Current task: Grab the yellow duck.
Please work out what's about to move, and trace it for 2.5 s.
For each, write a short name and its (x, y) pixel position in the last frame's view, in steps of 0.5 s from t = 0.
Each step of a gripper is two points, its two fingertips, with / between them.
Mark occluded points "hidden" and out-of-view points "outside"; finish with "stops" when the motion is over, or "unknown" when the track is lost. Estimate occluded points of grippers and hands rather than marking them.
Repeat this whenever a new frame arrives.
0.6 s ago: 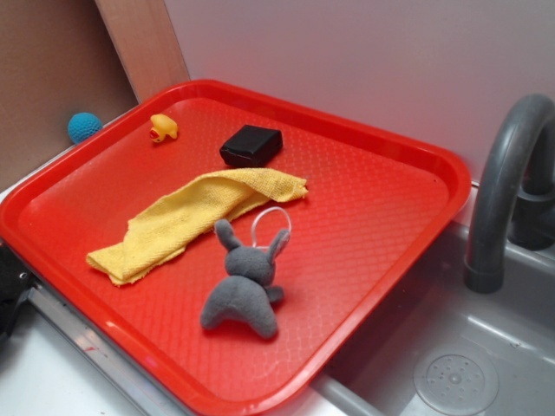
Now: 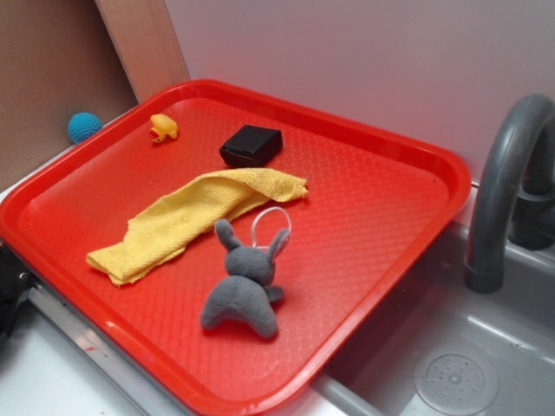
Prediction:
robot's right gripper: outside (15, 52)/(74, 39) (66, 96)/(118, 68) (109, 118)/(158, 95) (132, 139)/(179, 119) (134, 125)/(166, 112)

